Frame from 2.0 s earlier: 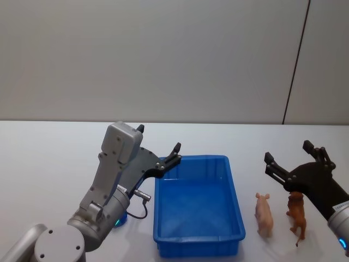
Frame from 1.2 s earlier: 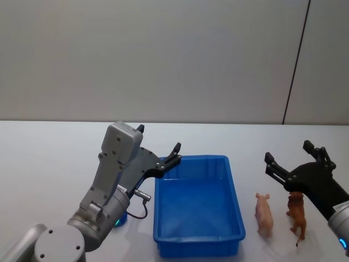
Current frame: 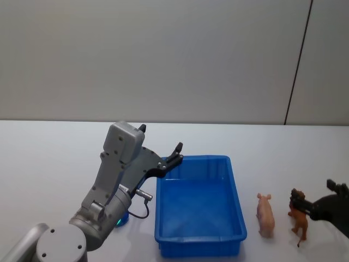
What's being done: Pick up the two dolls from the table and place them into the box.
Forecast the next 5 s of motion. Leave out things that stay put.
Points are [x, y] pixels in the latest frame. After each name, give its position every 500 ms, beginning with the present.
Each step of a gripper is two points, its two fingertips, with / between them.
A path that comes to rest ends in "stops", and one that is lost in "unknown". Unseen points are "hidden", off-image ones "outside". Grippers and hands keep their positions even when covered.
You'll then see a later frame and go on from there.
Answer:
brown toy lion: [297, 214] [297, 214] [297, 214] [297, 211] [291, 194] [261, 180] [232, 166] [200, 206] [203, 206] stops
robot's right gripper: [291, 194]/[324, 183] [286, 214]/[318, 204] [284, 221]/[310, 214] [290, 220]/[302, 217] [293, 200]/[303, 198] [273, 178]/[283, 175] [232, 178]/[241, 173] [204, 187]/[219, 177] [209, 182]/[237, 165] [236, 188]/[266, 173] [249, 210]/[279, 196]

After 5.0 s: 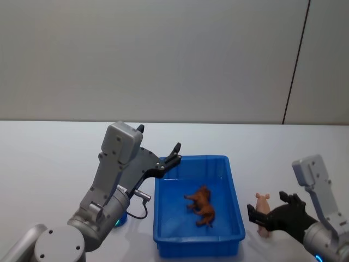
brown toy lion: [203, 206] [203, 206] [203, 206] [203, 206] [203, 206] [203, 206] [202, 198] stops
pink toy pig: [264, 215] [264, 215] [264, 215] [263, 205] [257, 186] [239, 165] [203, 231] [198, 228] stops
robot's left gripper: [141, 126]/[176, 144] [141, 126]/[176, 144] [141, 126]/[176, 144] [141, 126]/[176, 144] [141, 126]/[176, 144] [141, 126]/[176, 144] [141, 126]/[176, 144] [141, 126]/[176, 144] [141, 127]/[176, 144] [122, 135]/[157, 151] [99, 165]/[134, 179]
robot's right gripper: [249, 210]/[279, 196] [251, 225]/[280, 213] [251, 227]/[272, 218] [256, 220]/[266, 215] [255, 197]/[266, 192] [232, 180]/[243, 173] [200, 186]/[220, 171] [203, 186]/[230, 166] [228, 188]/[255, 169] [235, 188]/[263, 170] [238, 189]/[265, 170]

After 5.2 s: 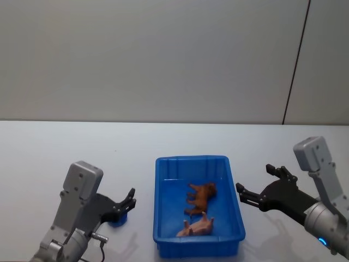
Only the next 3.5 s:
round blue toy: [117, 215] [117, 215] [117, 215] [117, 214] [119, 208] [133, 188] [162, 156] [171, 198]
robot's left gripper: [96, 175]/[130, 189] [98, 193]/[129, 207] [100, 204]/[128, 219] [103, 204]/[125, 217] [109, 205]/[123, 213] [120, 182]/[131, 189] [152, 146]/[167, 158] [171, 128]/[197, 151]

